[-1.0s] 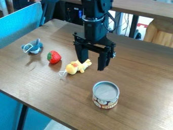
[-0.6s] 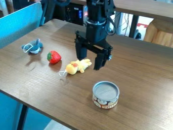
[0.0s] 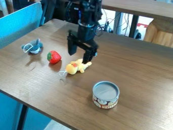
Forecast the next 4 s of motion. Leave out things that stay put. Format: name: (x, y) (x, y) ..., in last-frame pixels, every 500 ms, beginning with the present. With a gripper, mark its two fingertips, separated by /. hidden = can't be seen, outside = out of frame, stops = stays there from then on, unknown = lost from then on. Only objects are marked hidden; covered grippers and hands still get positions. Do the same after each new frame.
yellow plush duck: (78, 67) (78, 67) (90, 62) (118, 47) (150, 81) (170, 122) (166, 122) (162, 120) (162, 120)
black robot gripper: (72, 55)/(85, 63) (68, 65)/(80, 74) (82, 65)/(92, 71) (109, 52)/(120, 57) (140, 84)/(152, 90) (160, 122)/(172, 129) (150, 123)/(168, 129) (132, 97)/(157, 107) (101, 66)/(127, 74)

